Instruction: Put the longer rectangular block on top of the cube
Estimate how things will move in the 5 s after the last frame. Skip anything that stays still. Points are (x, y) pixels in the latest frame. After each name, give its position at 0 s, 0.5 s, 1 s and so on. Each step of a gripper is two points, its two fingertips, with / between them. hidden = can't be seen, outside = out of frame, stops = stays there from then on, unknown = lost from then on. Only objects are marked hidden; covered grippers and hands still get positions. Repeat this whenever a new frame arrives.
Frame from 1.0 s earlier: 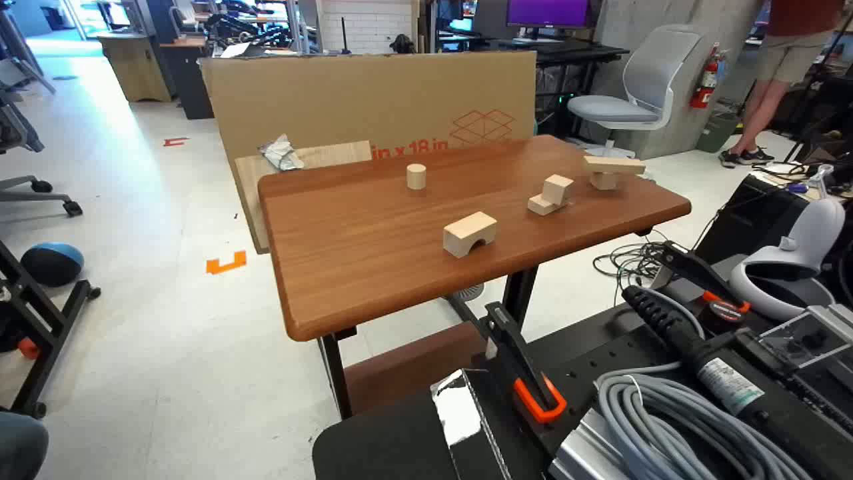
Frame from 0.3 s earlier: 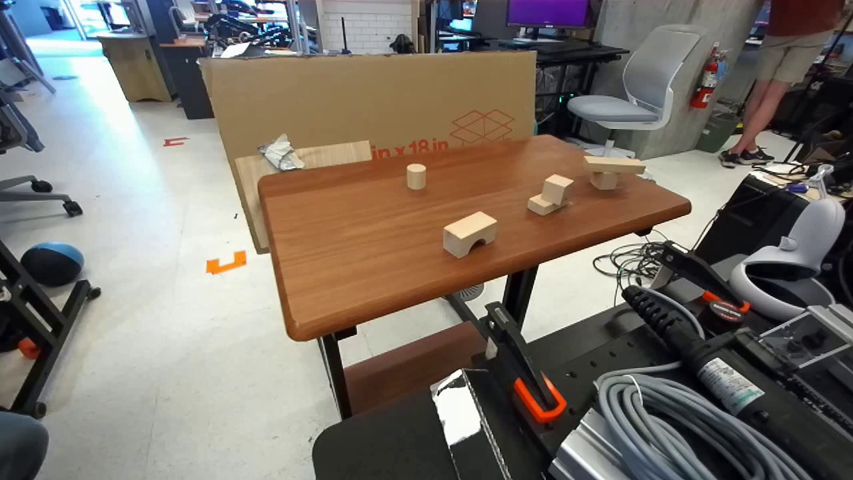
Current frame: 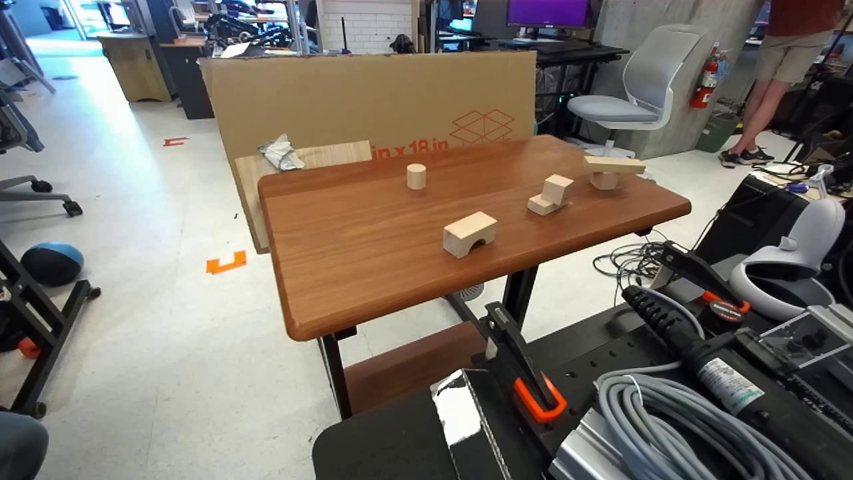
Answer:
long rectangular wooden block: (614, 165) (614, 165) (614, 165) (614, 165) (614, 165) (614, 165) (614, 165) (609, 162) (604, 160) (591, 139) (572, 124)
gripper: outside outside (723, 60)/(707, 61) (703, 95)/(703, 108) (668, 124)/(674, 140) (640, 135)/(647, 153) (628, 148)/(635, 168) (623, 162)/(627, 173) (624, 164)/(627, 172) (616, 149)/(618, 157) (594, 128)/(597, 137)

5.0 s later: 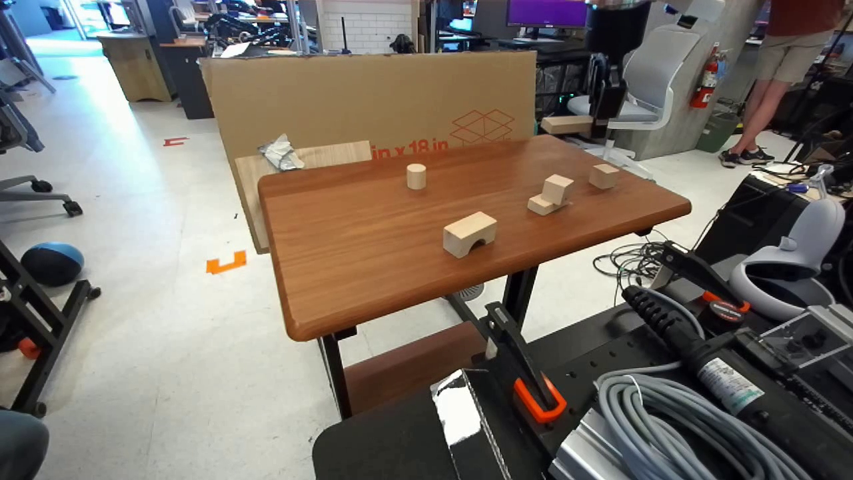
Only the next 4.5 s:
long rectangular wooden block: (572, 124) (559, 139) (548, 149) (551, 152) (559, 155) (567, 163) (567, 175) (562, 176) stops
gripper: (594, 128)/(597, 137) (572, 139)/(578, 149) (559, 148)/(567, 158) (568, 152)/(576, 162) (578, 153)/(588, 164) (586, 160)/(597, 170) (587, 172)/(599, 182) (579, 170)/(591, 180) (576, 168)/(593, 183) (572, 126)/(588, 150)

